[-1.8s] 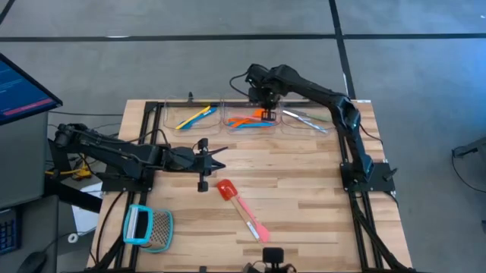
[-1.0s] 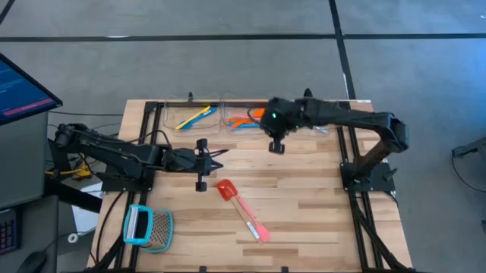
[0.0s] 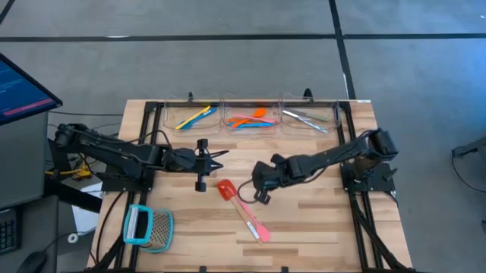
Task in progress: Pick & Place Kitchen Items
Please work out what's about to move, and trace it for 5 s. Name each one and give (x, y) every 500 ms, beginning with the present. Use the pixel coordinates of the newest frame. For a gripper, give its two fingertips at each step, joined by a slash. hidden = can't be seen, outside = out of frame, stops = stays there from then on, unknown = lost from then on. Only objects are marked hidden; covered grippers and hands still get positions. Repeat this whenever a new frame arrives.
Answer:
pink silicone spatula: (254, 220) (254, 220) (254, 220) (254, 220) (254, 220) (255, 219) (256, 215) (257, 210) (260, 203) stops
robot's right gripper: (261, 180)/(261, 180) (258, 199)/(258, 199) (258, 208)/(258, 208) (250, 221)/(250, 221) (251, 219)/(251, 219) (251, 221)/(251, 221) (254, 216)/(254, 216) (258, 207)/(258, 207) (256, 202)/(256, 202) (264, 196)/(264, 196) (269, 191)/(269, 191)

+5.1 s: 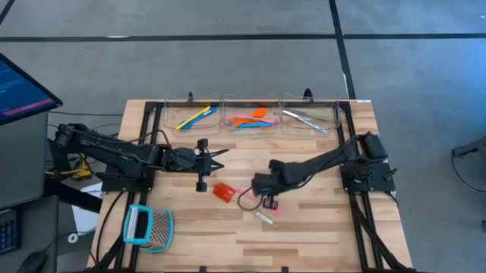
robot's left gripper: (224, 166)/(224, 166) (224, 164)/(224, 165) (224, 162)/(224, 162) (224, 163)/(224, 163) (218, 160)/(218, 160) (215, 158)/(215, 158) (215, 158)/(215, 158) (215, 158)/(215, 158) (221, 173)/(221, 173) (234, 191)/(234, 192) (235, 189)/(235, 190)
robot's right gripper: (267, 188)/(267, 188) (258, 196)/(258, 196) (252, 194)/(252, 194) (251, 192)/(251, 192) (251, 197)/(252, 193) (251, 199)/(252, 193) (251, 199)/(253, 194) (253, 196)/(253, 195) (264, 193)/(264, 193) (270, 210)/(270, 210) (275, 213)/(275, 213)

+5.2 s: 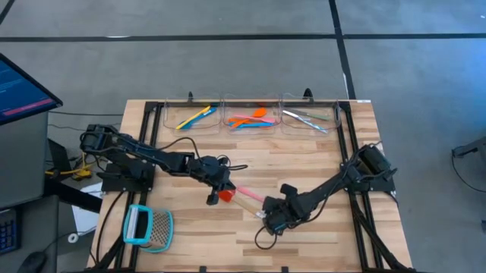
robot's left gripper: (235, 189)/(235, 190) (235, 189)/(235, 190) (235, 189)/(235, 190) (241, 188)/(239, 194) (245, 190)/(243, 196) (245, 192)/(243, 198) (243, 196)/(243, 197) stops

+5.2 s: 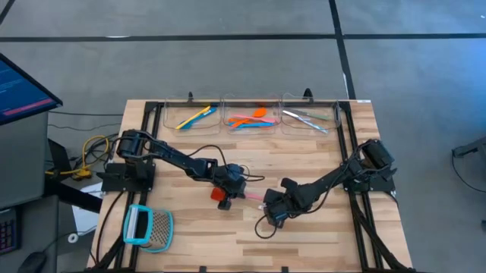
robot's left gripper: (244, 196)/(244, 196) (245, 195)/(245, 195) (247, 187)/(247, 187) (247, 186)/(247, 186) (249, 184)/(248, 185) (247, 186)/(245, 191) (244, 183)/(242, 188) (243, 186)/(241, 191) (244, 191)/(242, 195) (243, 186)/(242, 187) (239, 188)/(239, 188)

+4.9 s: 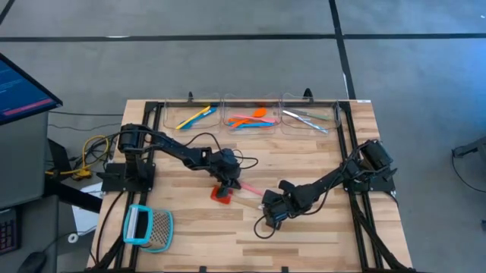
robot's right gripper: (272, 205)/(272, 205) (272, 206)/(272, 206) (272, 206)/(272, 206) (270, 207)/(270, 207) (277, 203)/(277, 203) (284, 202)/(284, 202) (285, 194)/(286, 193) (281, 202)/(283, 197) (277, 202)/(279, 198) stops

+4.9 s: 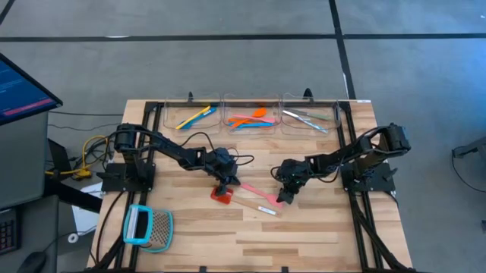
pink silicone spatula: (260, 195) (260, 197) (260, 198) (259, 199) (258, 201) (257, 203) (256, 193) (255, 176) (254, 159) (254, 133) (254, 102)
robot's left gripper: (239, 183)/(239, 184) (240, 183)/(240, 183) (240, 183)/(240, 183) (240, 184)/(240, 184) (240, 184)/(240, 184) (243, 182)/(243, 182) (247, 170)/(247, 170) (227, 161)/(227, 161) (222, 161)/(222, 161) (222, 166)/(222, 166) (222, 167)/(222, 167)
robot's right gripper: (276, 202)/(278, 199) (276, 205)/(277, 202) (275, 206)/(276, 206) (272, 211)/(274, 208) (274, 212)/(274, 211) (272, 213)/(272, 213) (274, 207)/(274, 207) (276, 197)/(276, 197) (274, 178)/(274, 178) (268, 128)/(268, 128) (269, 109)/(269, 109)

